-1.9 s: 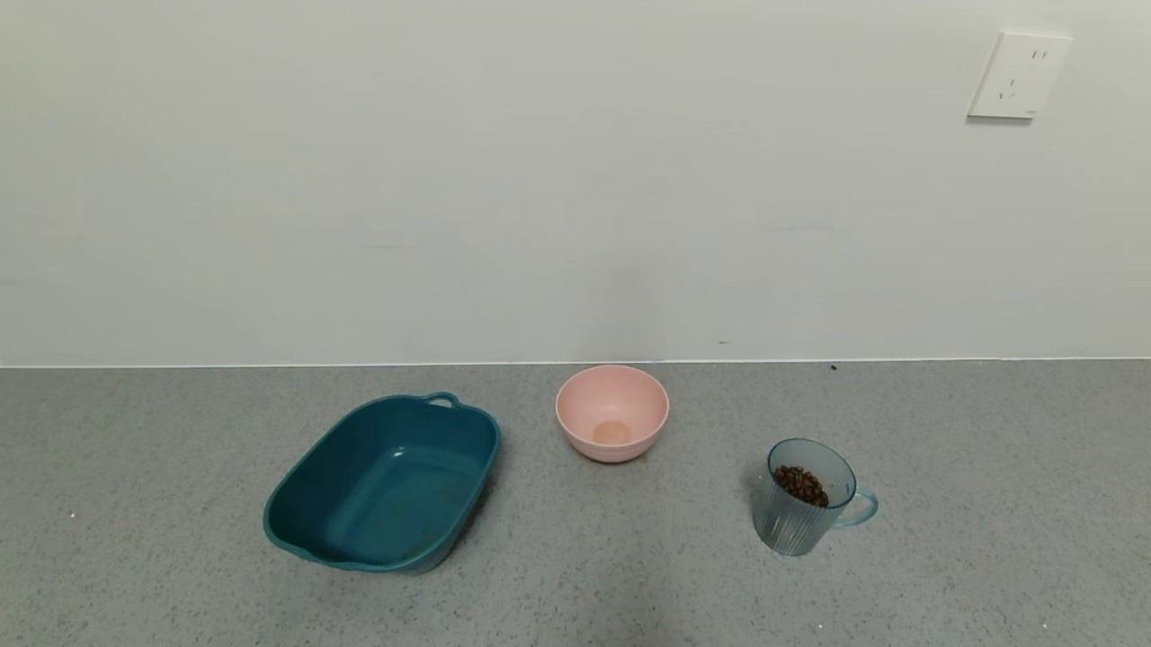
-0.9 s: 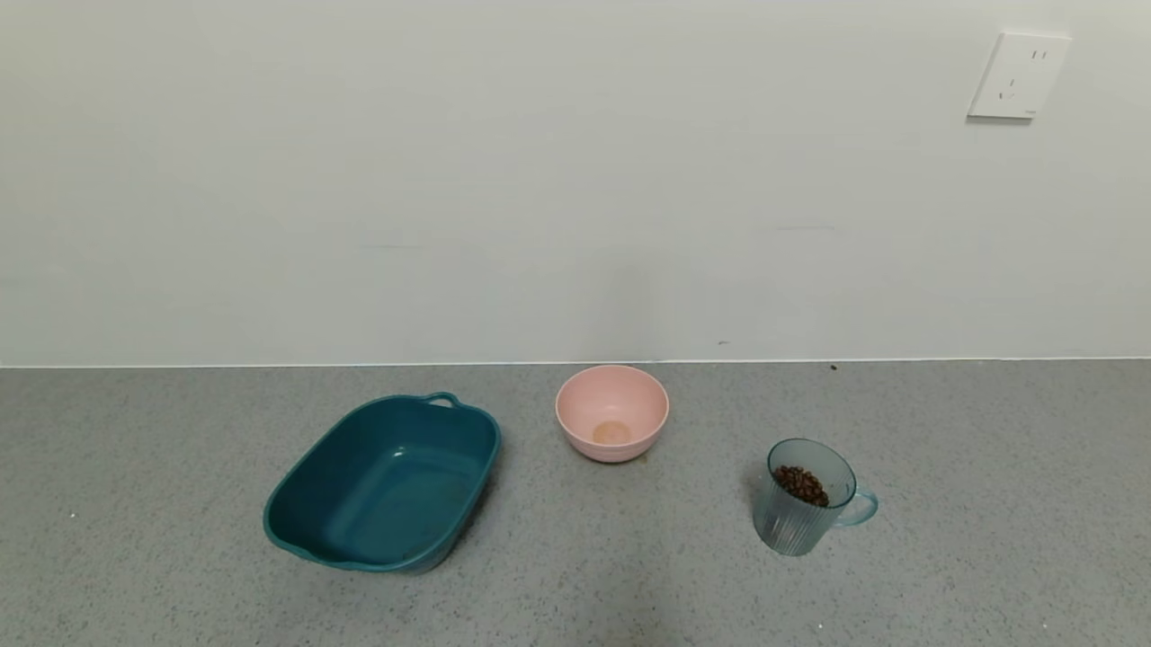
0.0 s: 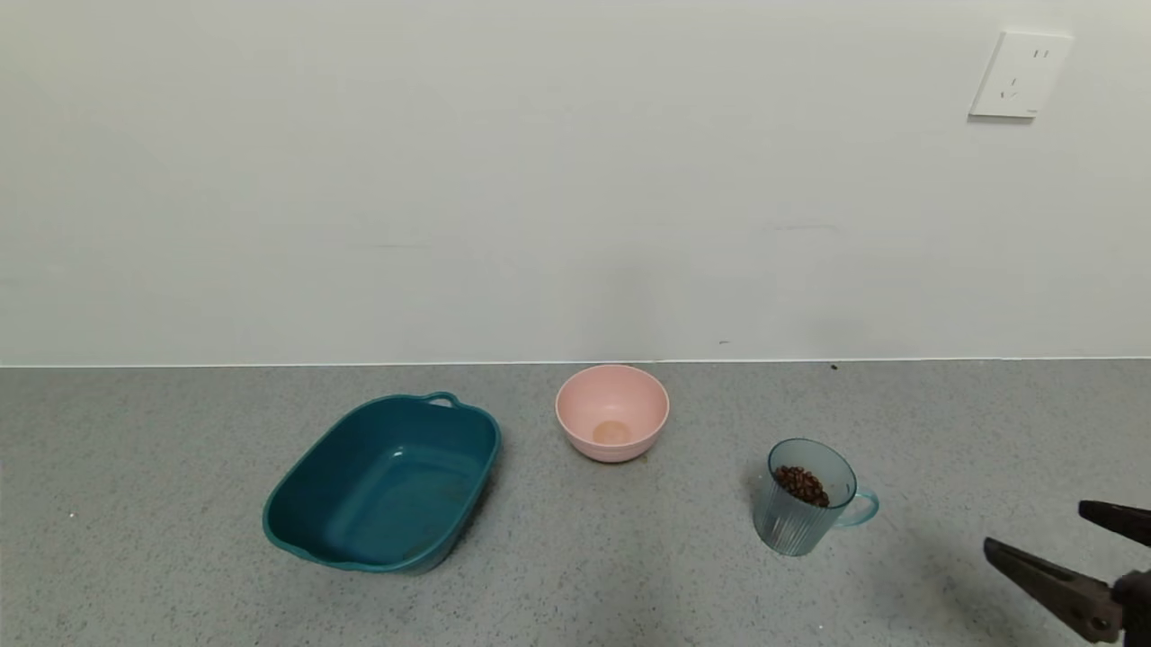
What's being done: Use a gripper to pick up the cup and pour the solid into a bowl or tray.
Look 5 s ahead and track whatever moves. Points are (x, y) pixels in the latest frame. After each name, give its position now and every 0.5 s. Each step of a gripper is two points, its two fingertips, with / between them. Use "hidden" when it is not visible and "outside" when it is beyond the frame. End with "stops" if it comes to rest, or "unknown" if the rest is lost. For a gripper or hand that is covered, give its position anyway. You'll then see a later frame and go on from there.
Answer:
translucent blue cup: (804, 498) (804, 498) (804, 498) (804, 498) (804, 498) (804, 498) (804, 497) (804, 496) (804, 487) (804, 470) (804, 454)
brown coffee beans: (798, 491) (798, 491) (798, 491) (798, 491) (798, 491) (798, 491) (798, 490) (798, 489) (798, 480) (798, 462) (797, 445)
robot's right gripper: (992, 547)/(1084, 509) (869, 569)/(961, 536) (799, 547)/(891, 531) (768, 524)/(859, 521) (757, 513)/(847, 514) (755, 513)/(843, 516) (751, 505)/(837, 506) (752, 505)/(838, 505) (764, 504)/(831, 504) (766, 506)/(832, 506) (770, 479)/(838, 472)

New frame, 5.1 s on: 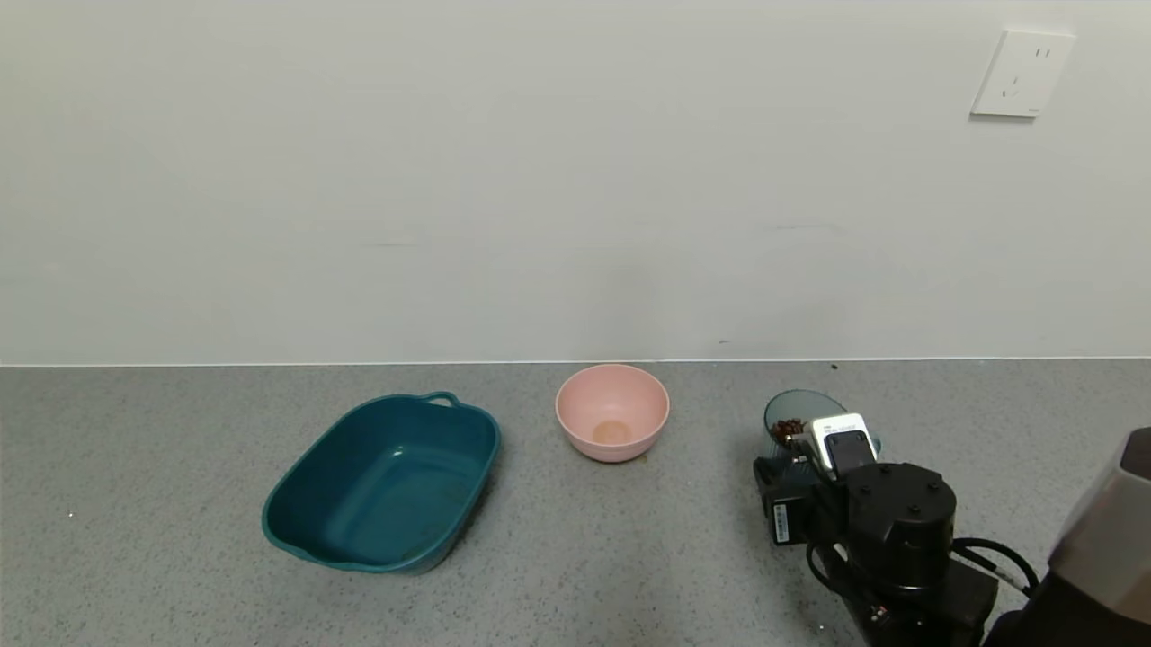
translucent blue cup: (804, 449) (791, 382) (772, 330) (738, 324) (717, 333) (695, 343) (683, 344) (670, 339) (660, 343) stops
brown coffee beans: (797, 440) (786, 381) (772, 333) (746, 331) hidden hidden hidden (665, 343) (656, 349) (650, 352) (645, 355)
robot's right gripper: (766, 461)/(833, 452) (764, 405)/(826, 387) (751, 353)/(809, 329) (724, 348)/(773, 313) (699, 359)/(739, 319) (692, 371)/(723, 326) (691, 373)/(713, 323) (687, 364)/(698, 312) (680, 363)/(683, 311) (677, 358)/(674, 306) (675, 352)/(667, 301)

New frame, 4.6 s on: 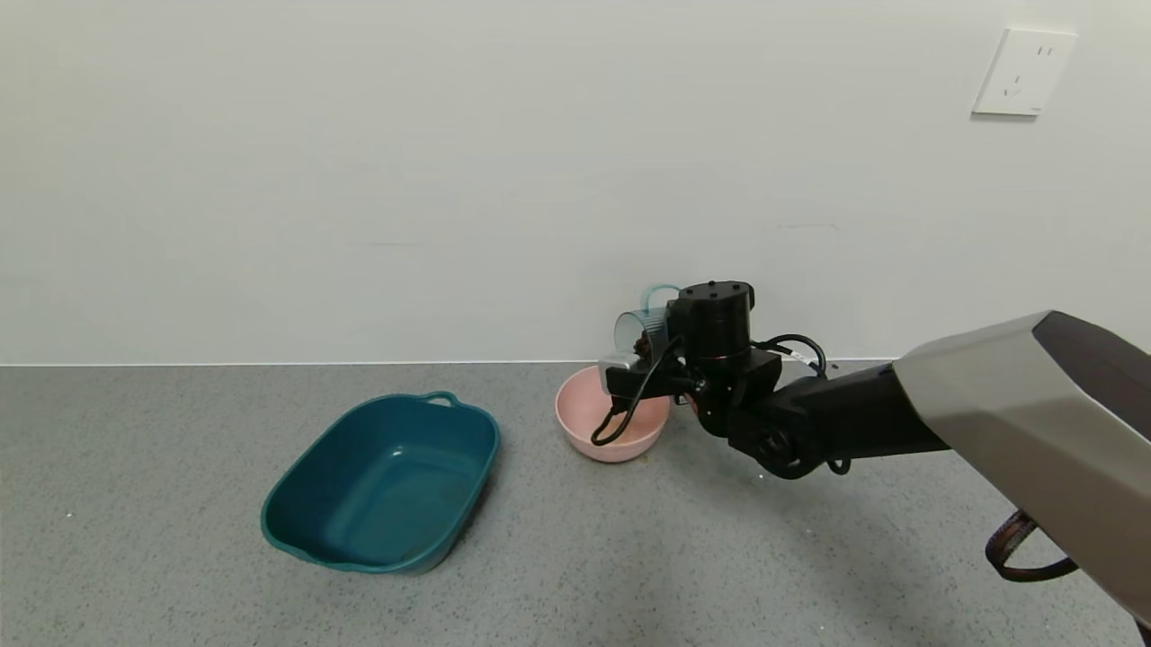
brown coffee beans: (649, 352) (644, 356) (638, 360) (633, 369) (624, 390) (619, 402) stops

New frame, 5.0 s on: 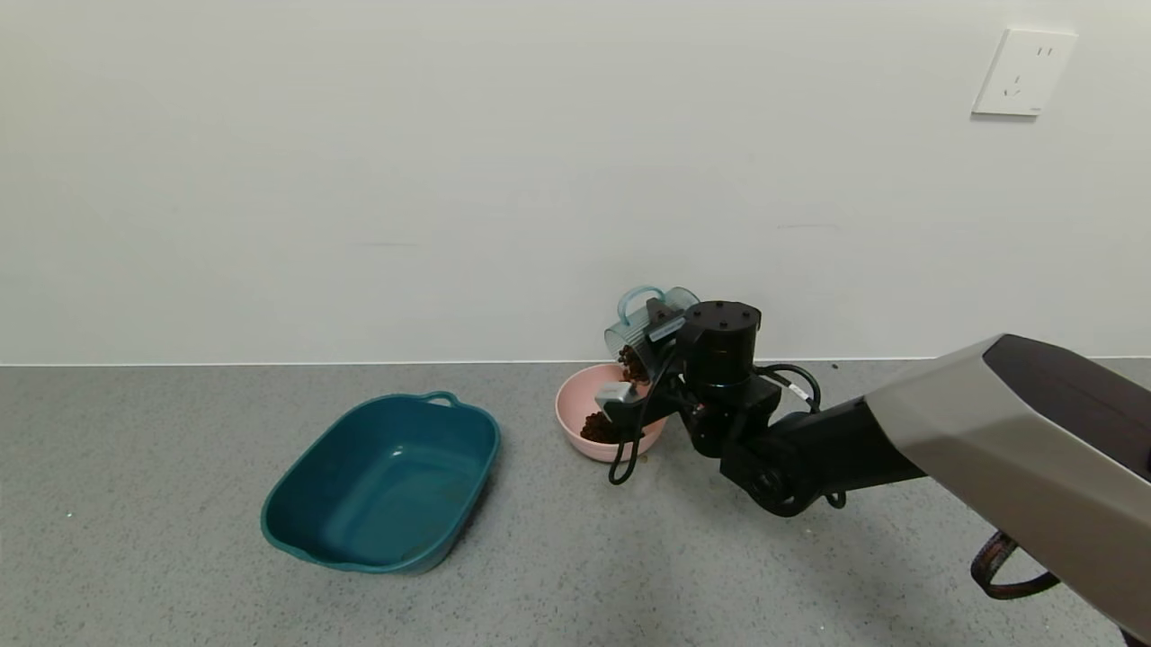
translucent blue cup: (653, 329) (656, 337) (660, 345) (676, 349) (696, 341) (725, 333) (752, 333) (763, 352) (758, 389) (743, 405) (734, 415)
robot's right gripper: (677, 347)/(654, 303) (678, 347)/(656, 303) (680, 361)/(671, 312) (689, 384)/(700, 331) (699, 376)/(728, 327) (705, 362)/(755, 332) (722, 339)/(779, 323) (736, 381)/(792, 369) (728, 403)/(782, 393) (713, 422)/(764, 410) (703, 429)/(755, 415)

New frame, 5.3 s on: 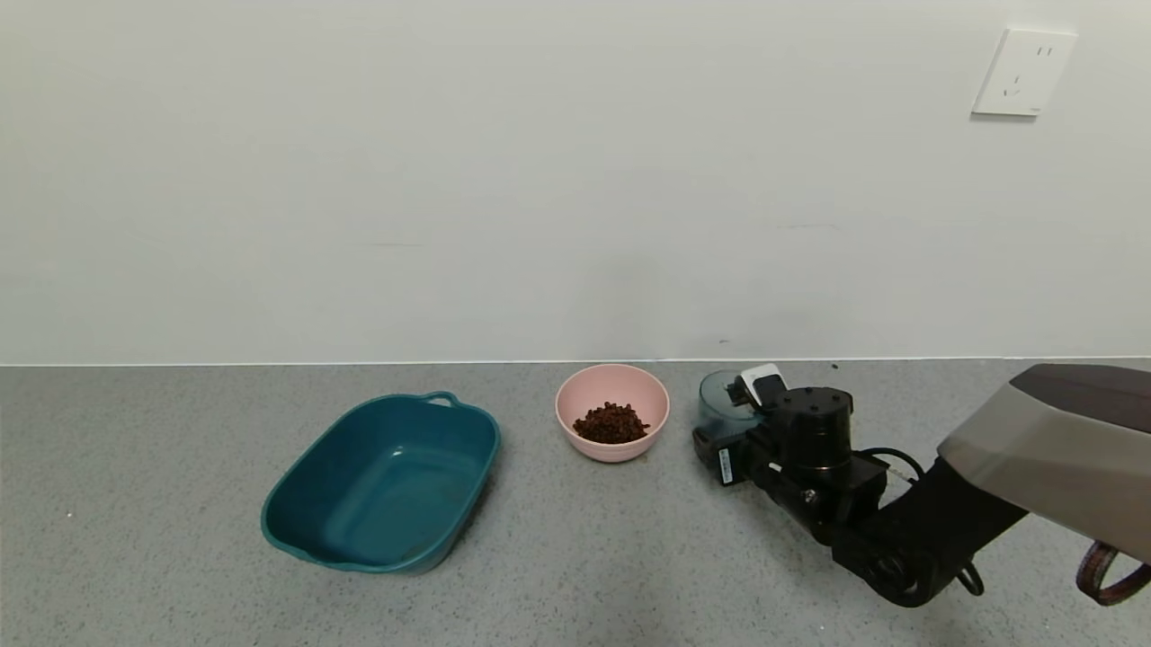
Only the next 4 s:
robot's right gripper: (700, 431)/(758, 415) (698, 432)/(761, 413) (711, 447)/(777, 422) (752, 471)/(823, 437) (891, 510)/(979, 460) (1105, 513)/outside outside outside outside

